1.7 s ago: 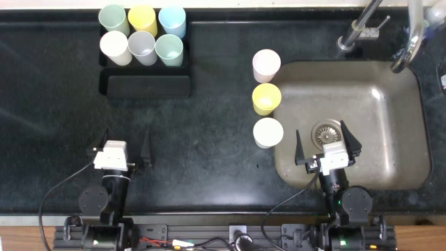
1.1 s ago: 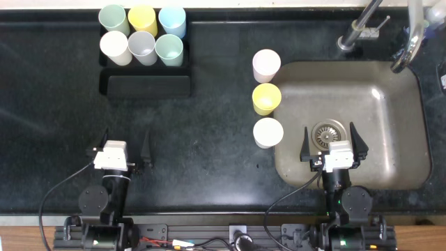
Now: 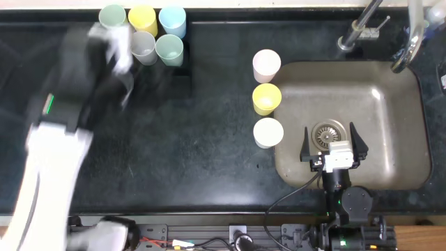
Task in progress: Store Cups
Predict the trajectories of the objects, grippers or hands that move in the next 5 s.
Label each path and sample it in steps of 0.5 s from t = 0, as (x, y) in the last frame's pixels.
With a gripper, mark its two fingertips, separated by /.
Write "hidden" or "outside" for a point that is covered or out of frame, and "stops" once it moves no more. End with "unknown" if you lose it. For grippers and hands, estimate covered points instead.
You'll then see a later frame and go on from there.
pink cup: (266, 66) (266, 66) (266, 66) (266, 66) (266, 66) (171, 42) (105, 91) (101, 96) (107, 78) (110, 77) (114, 77)
robot's left gripper: (134, 69)/(171, 66) (236, 74)/(271, 76) (237, 66)/(272, 63) (228, 66)/(260, 60) (237, 68)/(255, 64) (224, 41)/(224, 41) (65, 113)/(65, 112) (88, 95)/(89, 94) (93, 89)/(93, 88) (95, 87)/(95, 86) (96, 83)/(96, 83)

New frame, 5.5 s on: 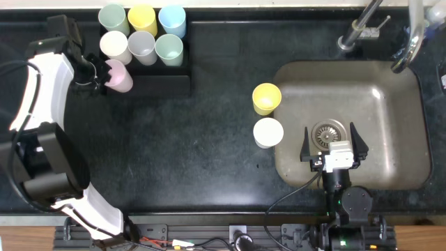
yellow cup: (266, 99) (266, 99) (266, 99) (266, 99) (266, 99) (266, 99) (255, 86) (122, 48) (135, 68) (142, 71) (146, 73)
robot's left gripper: (103, 87)/(106, 84) (88, 96)/(112, 71) (224, 63)/(263, 66) (218, 85)/(252, 87) (227, 94)/(261, 95) (230, 98)/(259, 99) (246, 92)/(246, 92) (110, 61)/(111, 60) (125, 82)/(125, 82) (129, 81)/(129, 80) (135, 82)/(136, 81)

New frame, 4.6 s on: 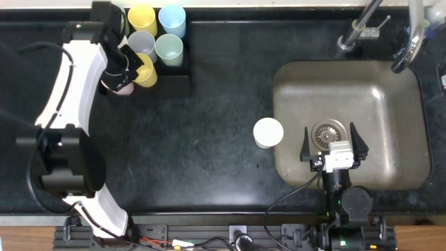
robot's left gripper: (131, 80)/(132, 80) (136, 83)/(136, 83) (134, 86)/(135, 85) (135, 87)/(136, 87) (125, 97)/(151, 77) (92, 114)/(127, 90) (99, 114)/(131, 107) (107, 130)/(144, 131) stops

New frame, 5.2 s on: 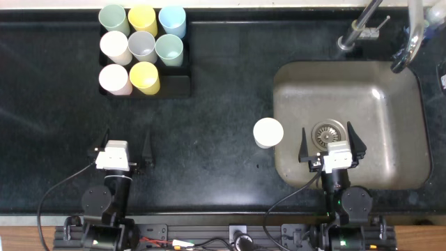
white cup: (268, 133) (268, 133) (268, 133) (268, 133) (268, 133) (269, 132) (264, 101) (226, 58) (183, 62) (179, 71) (179, 75)
robot's right gripper: (307, 130)/(348, 124) (318, 136)/(364, 128) (296, 142)/(331, 134) (282, 140)/(313, 128) (277, 130)/(306, 117) (277, 130)/(302, 117) (280, 121)/(280, 121) (242, 21)/(242, 21) (192, 55)/(192, 55) (194, 66)/(194, 66) (192, 68)/(192, 68)

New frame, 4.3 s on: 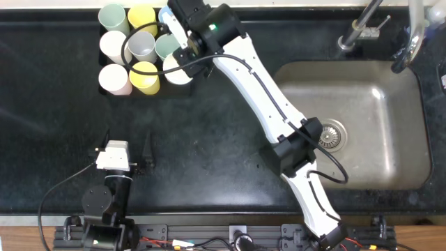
white cup: (179, 69) (179, 74) (180, 78) (178, 81) (173, 80) stops
robot's right gripper: (194, 62)/(194, 62) (193, 68)/(193, 68) (193, 73)/(193, 73) (189, 77)/(196, 70) (185, 81)/(207, 57) (246, 27)/(289, 14) (310, 69)/(349, 76) (312, 91)/(353, 92) (307, 114)/(346, 115) (317, 129)/(355, 132) (324, 127)/(363, 132)

